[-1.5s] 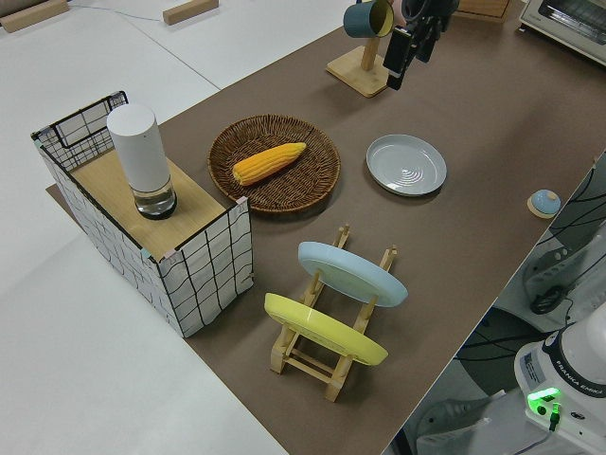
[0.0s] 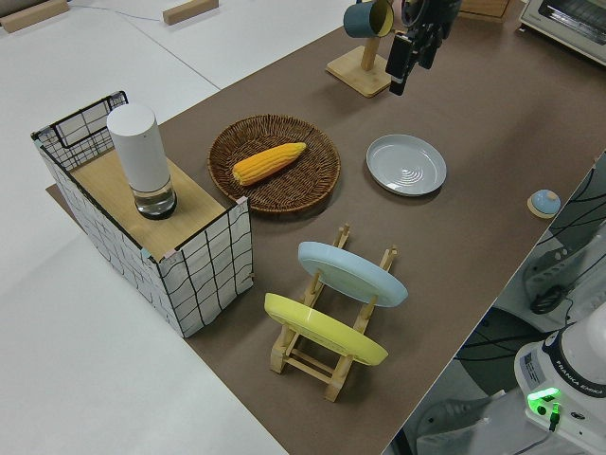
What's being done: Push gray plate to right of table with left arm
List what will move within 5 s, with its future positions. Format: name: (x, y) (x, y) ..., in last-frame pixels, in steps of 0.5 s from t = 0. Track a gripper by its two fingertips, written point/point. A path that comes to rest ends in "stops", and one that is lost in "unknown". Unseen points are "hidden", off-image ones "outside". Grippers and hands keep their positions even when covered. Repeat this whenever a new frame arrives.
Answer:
gray plate: (406, 165) (406, 165) (406, 165) (406, 165) (406, 165) (406, 164) (403, 162) (405, 157) (429, 139) (453, 122) (476, 108)
black robot gripper: (394, 93)/(399, 95) (377, 134)/(382, 136) (371, 157)/(375, 159) (366, 178)/(369, 180) (368, 185)/(372, 187) (371, 191)/(375, 193) (376, 188)/(380, 190) (386, 182)/(390, 184) (415, 166)/(419, 168) (444, 150)/(448, 152) (470, 136)/(474, 137)

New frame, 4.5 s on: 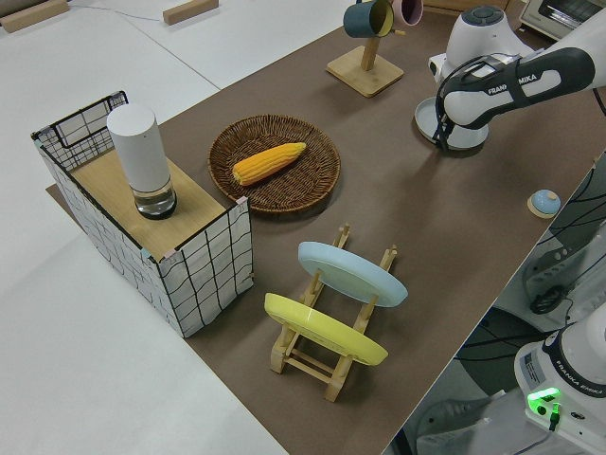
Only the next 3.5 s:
gray plate: (452, 123) (474, 109) (494, 96) stops
black robot gripper: (442, 151)/(446, 153) (468, 136)/(472, 138) (487, 124)/(491, 126) (463, 122)/(468, 124) (440, 119)/(444, 121) (419, 114)/(423, 116) (409, 96)/(414, 98) (401, 79)/(405, 81)

